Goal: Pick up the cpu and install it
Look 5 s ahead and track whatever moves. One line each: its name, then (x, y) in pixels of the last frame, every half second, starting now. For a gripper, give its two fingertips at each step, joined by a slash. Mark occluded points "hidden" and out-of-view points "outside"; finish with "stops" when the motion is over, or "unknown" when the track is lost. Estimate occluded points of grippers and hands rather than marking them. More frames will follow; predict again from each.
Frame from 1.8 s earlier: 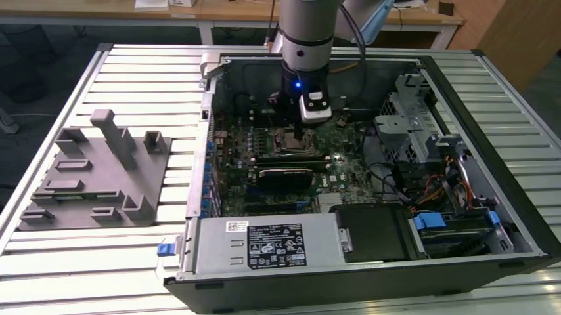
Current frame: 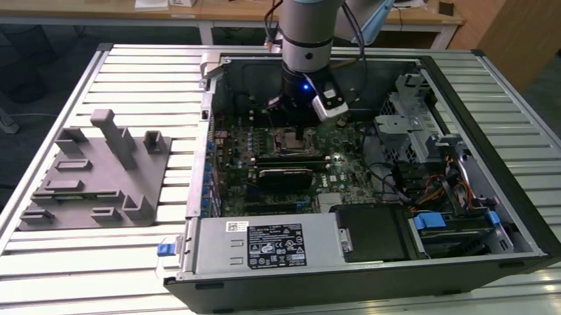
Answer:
gripper: (298, 137)/(298, 137) (299, 137)/(298, 137) (299, 137)/(298, 137) (297, 137)/(296, 137) (292, 138)/(292, 138) (287, 138)/(287, 138) (282, 138)/(282, 138) (278, 138)/(278, 138) (273, 138)/(273, 138) (269, 138)/(269, 138) (268, 138)/(268, 138)

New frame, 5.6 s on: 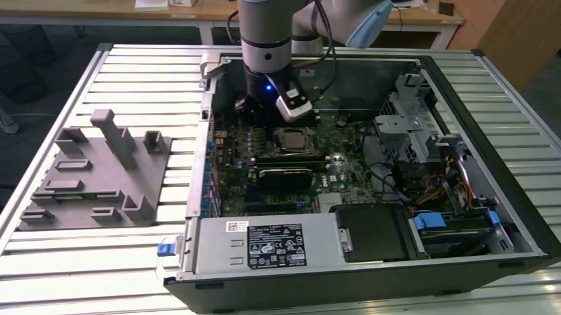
gripper: (269, 138)/(269, 138) (274, 138)/(274, 138) (276, 139)/(275, 139) (276, 140)/(276, 140) (277, 140)/(277, 140) (279, 141)/(279, 141) stops

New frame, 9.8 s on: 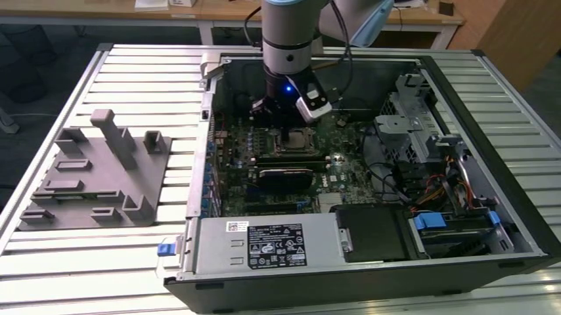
gripper: (284, 138)/(284, 138) (285, 135)/(284, 135) (285, 133)/(285, 133) (285, 133)/(285, 133) (291, 133)/(291, 133) (294, 133)/(294, 133) (294, 131)/(294, 131) (295, 127)/(295, 127) stops

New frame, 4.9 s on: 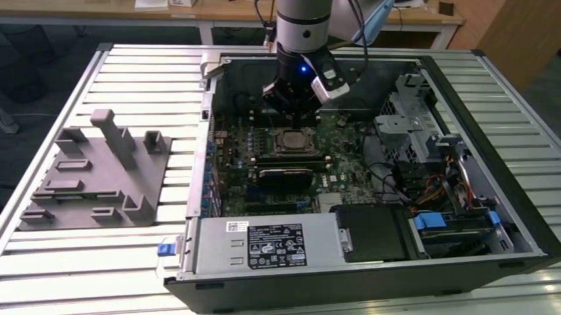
gripper: (295, 126)/(295, 126) (295, 126)/(295, 126) (290, 126)/(290, 126) (283, 126)/(283, 126) (277, 126)/(276, 127) (272, 126)/(271, 127) (268, 126)/(268, 126) (266, 124)/(265, 124) (263, 124)/(263, 124) (261, 121)/(260, 121) (260, 115)/(260, 115)

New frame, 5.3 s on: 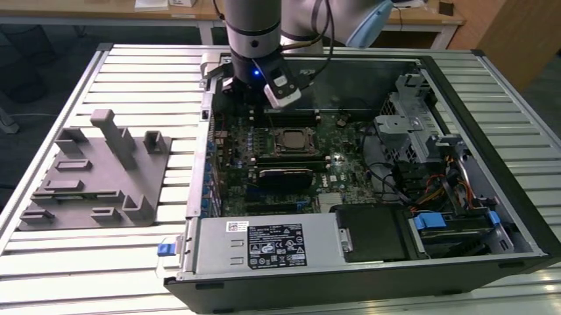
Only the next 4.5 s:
thin metal CPU socket lever: (266, 116) (268, 116) (270, 116) (272, 116) (281, 118) (290, 122) stops
gripper: (260, 113)/(260, 113) (260, 109)/(259, 109) (262, 109)/(262, 109) (268, 109)/(267, 109) (274, 109)/(273, 109) (275, 109)/(274, 109) (276, 109)/(275, 109) (278, 111)/(277, 111) (281, 112)/(281, 112) (284, 113)/(284, 113)

